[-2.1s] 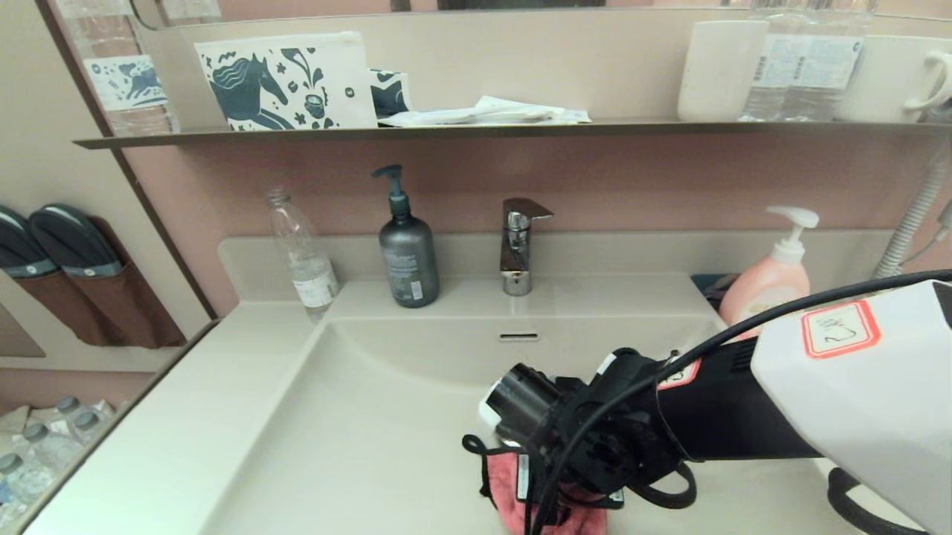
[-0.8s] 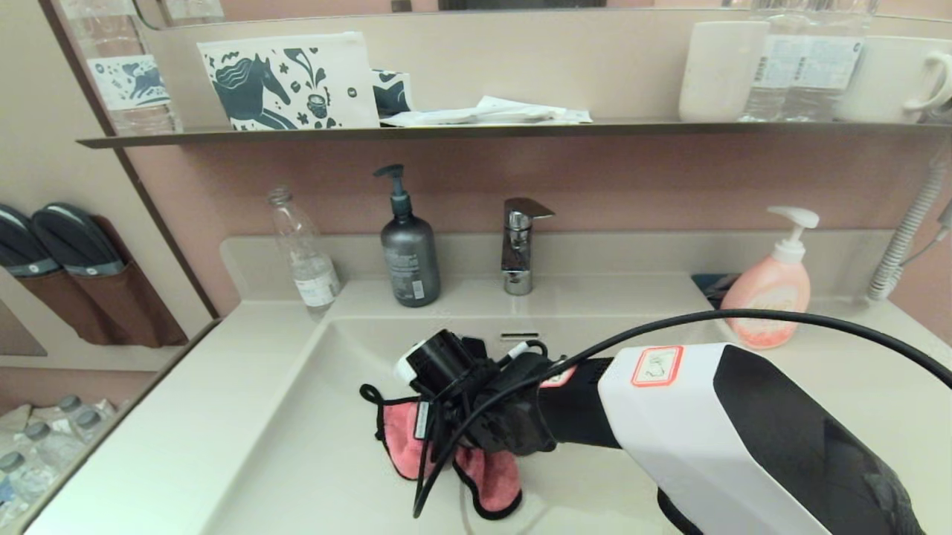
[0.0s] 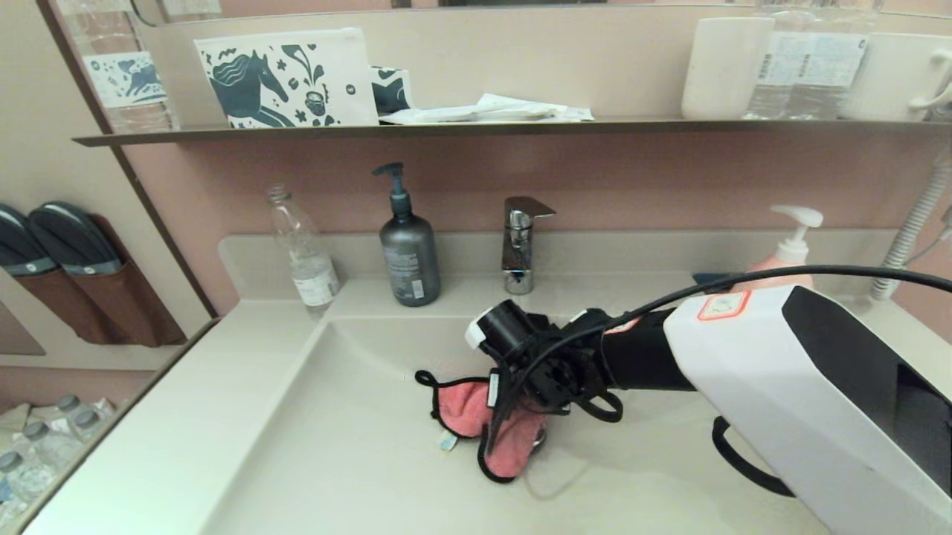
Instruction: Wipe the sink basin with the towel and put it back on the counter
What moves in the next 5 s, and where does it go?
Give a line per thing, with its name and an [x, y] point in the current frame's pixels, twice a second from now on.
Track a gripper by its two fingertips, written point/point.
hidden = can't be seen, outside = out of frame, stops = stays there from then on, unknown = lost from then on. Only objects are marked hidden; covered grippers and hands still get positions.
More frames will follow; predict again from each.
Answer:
pink towel with black trim: [491, 419] [540, 415] [570, 424] [596, 436] [586, 475] [546, 492] [504, 487] [478, 468] [472, 441] [502, 422] [574, 433]
robot's right gripper: [517, 395]/[519, 395] [562, 390]/[564, 390] [607, 415]/[609, 415] [616, 463]/[618, 463] [573, 497]/[575, 497] [511, 484]/[513, 483] [447, 460]/[449, 460] [425, 435]/[427, 435] [441, 396]/[443, 396] [498, 382]/[500, 382] [568, 397]/[570, 397]

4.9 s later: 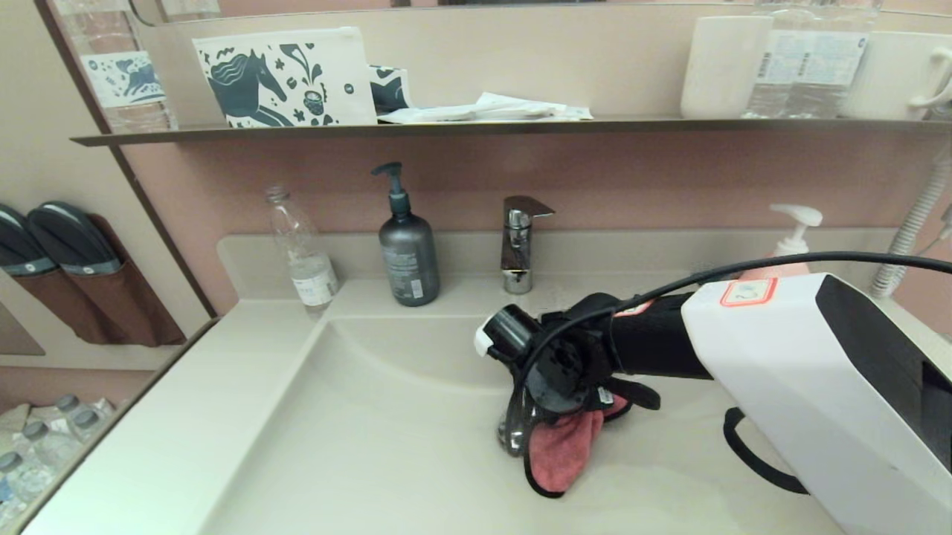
pink towel with black trim: [567, 428] [624, 467] [571, 490] [510, 513] [484, 509] [501, 495] [546, 494] [588, 495] [657, 482] [730, 460] [803, 439]
robot's right gripper: [559, 392]/[561, 391] [618, 434]/[621, 434] [582, 496]/[584, 496] [454, 469]/[457, 468] [431, 472]/[434, 472] [483, 474]/[485, 473] [564, 496]/[567, 496] [627, 489]/[629, 488] [677, 438]/[680, 438] [749, 408]/[753, 408] [832, 367]/[836, 368]

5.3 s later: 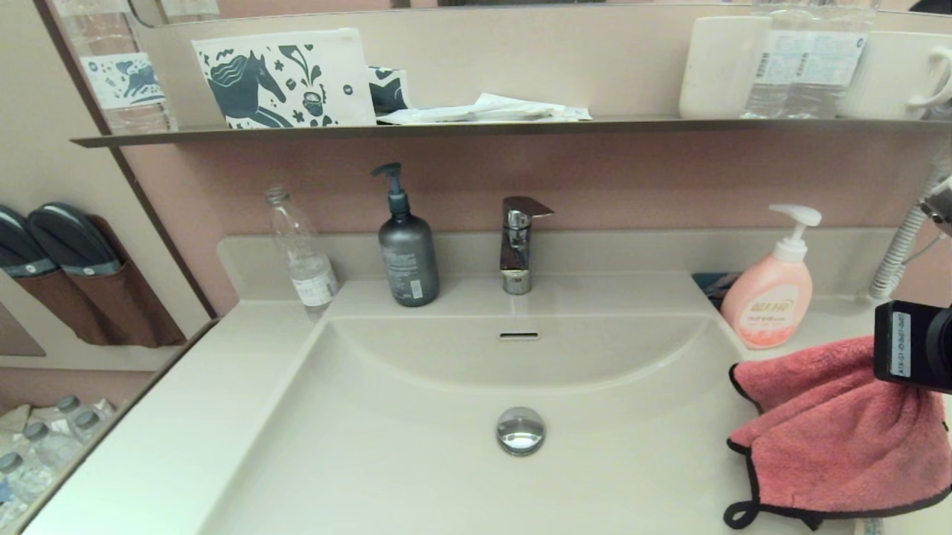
pink towel with black trim: [842, 428] [901, 398] [951, 365] [940, 321] [883, 310] [861, 320] [855, 340] [860, 358] [863, 373] stops
robot's right gripper: [863, 359]/[867, 360] [923, 345]/[928, 346] outside outside [905, 241]/[908, 242] [875, 257]/[878, 257] [860, 279]/[866, 280] [856, 308]/[914, 315] [887, 338]/outside [905, 339]/outside [923, 358]/[925, 358]

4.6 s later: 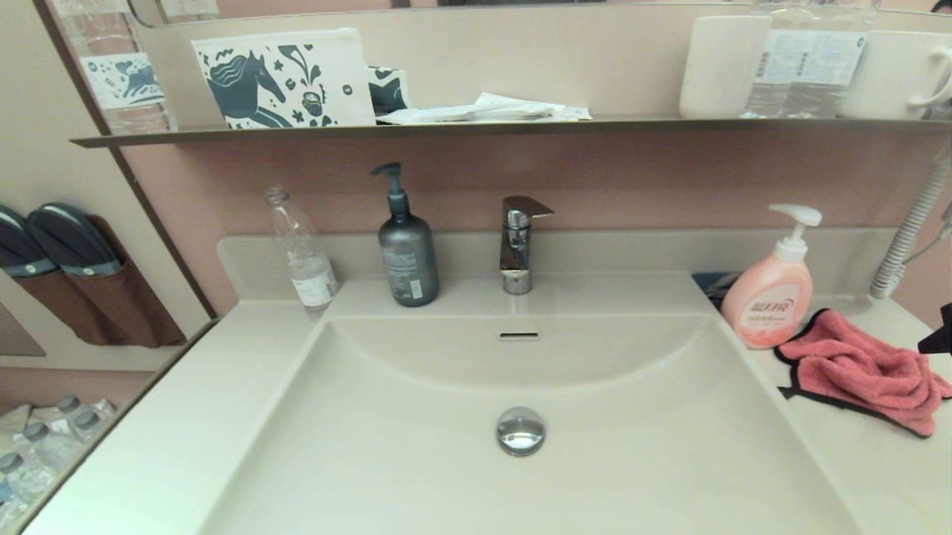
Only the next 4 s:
robot's right gripper: [912, 339]/outside [924, 361]/[925, 361] [891, 403]/[892, 403] outside outside outside outside outside outside

